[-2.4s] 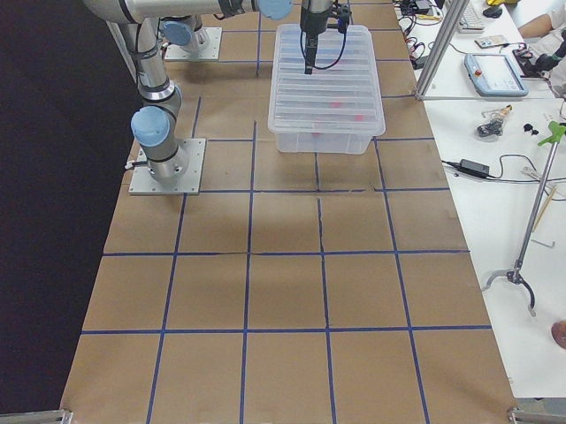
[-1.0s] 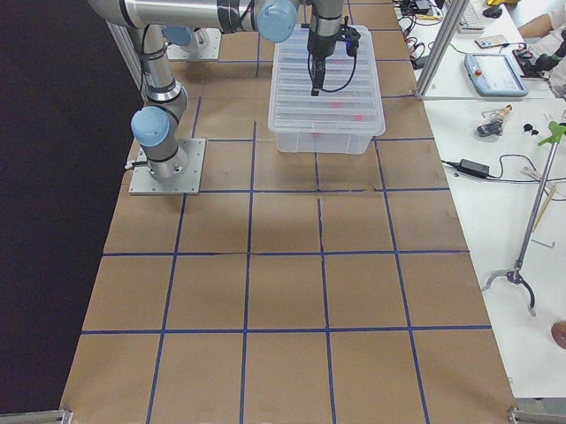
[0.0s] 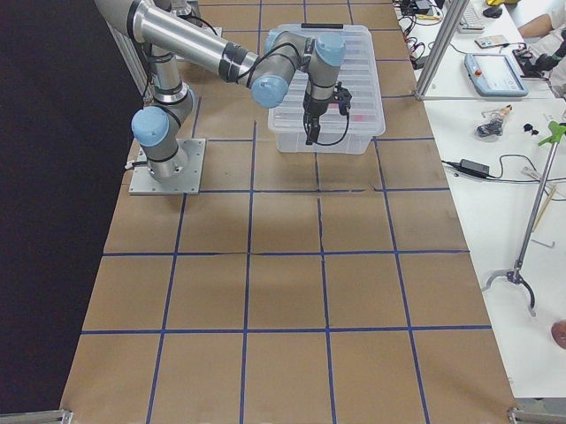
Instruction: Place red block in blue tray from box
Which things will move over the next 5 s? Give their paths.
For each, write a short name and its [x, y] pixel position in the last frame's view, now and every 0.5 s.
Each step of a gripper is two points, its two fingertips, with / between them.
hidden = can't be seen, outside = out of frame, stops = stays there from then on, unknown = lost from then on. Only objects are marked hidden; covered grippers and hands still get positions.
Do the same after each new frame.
clear ribbed plastic lid: [325, 77] [326, 79] [327, 82] [326, 92] [325, 108] [325, 114] stops
robot's left gripper: outside outside outside outside outside outside outside/[313, 3] [325, 2]/[310, 9] [330, 19]/[311, 21] [332, 37]/[312, 37] [330, 54]/[310, 54]
robot's right gripper: [308, 122]/[309, 143] [308, 128]/[310, 148] [309, 135]/[313, 155] [309, 148]/[313, 169] [303, 165]/[306, 187] [300, 173]/[302, 195] [307, 167]/[308, 189] [316, 111]/[315, 133] [318, 59]/[315, 78] [310, 51]/[306, 69] [308, 51]/[305, 69]

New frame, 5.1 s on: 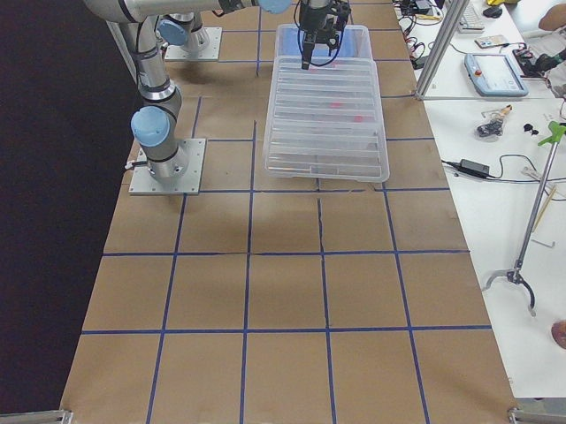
clear ribbed plastic lid: [325, 116] [325, 116] [325, 116] [325, 116] [325, 116] [325, 116] [325, 116] [325, 116] [325, 116] [325, 116] [324, 104]
red block: [312, 65] [312, 65] hidden hidden hidden hidden hidden [314, 6] hidden hidden hidden
robot's left gripper: [328, 57]/[309, 56] [324, 66]/[305, 64] [322, 72]/[305, 69] [318, 72]/[309, 71] [320, 53]/[312, 53] [318, 22]/[310, 22] [317, 6]/[310, 7] [318, 11]/[310, 10] [317, 24]/[310, 23] [319, 39]/[313, 39] [321, 43]/[313, 43]
robot's right gripper: [308, 51]/[305, 69] [307, 52]/[304, 70] [307, 53]/[304, 70] [307, 53]/[304, 71] [307, 53]/[304, 71] [310, 61]/[308, 80] [313, 106]/[314, 128] [314, 167]/[316, 192] [307, 189]/[308, 214] [305, 180]/[305, 205] [301, 163]/[301, 187]

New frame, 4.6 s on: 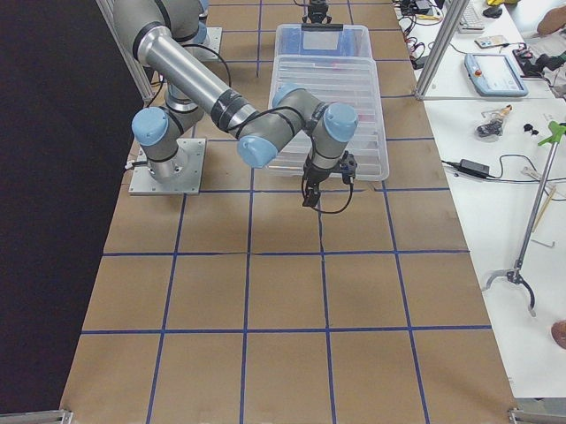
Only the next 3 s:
clear ribbed plastic lid: [325, 116] [324, 101] [323, 89] [324, 82] [324, 76] stops
robot's left gripper: [320, 41]/[313, 41] [322, 42]/[312, 42] [325, 28]/[307, 29] [318, 8]/[300, 9] [315, 2]/[297, 5] outside/[299, 4] outside
robot's right gripper: [305, 177]/[305, 201] [300, 159]/[300, 183] [300, 144]/[300, 166] [301, 134]/[302, 156] [303, 128]/[305, 149] [314, 102]/[314, 123] [316, 63]/[313, 82]

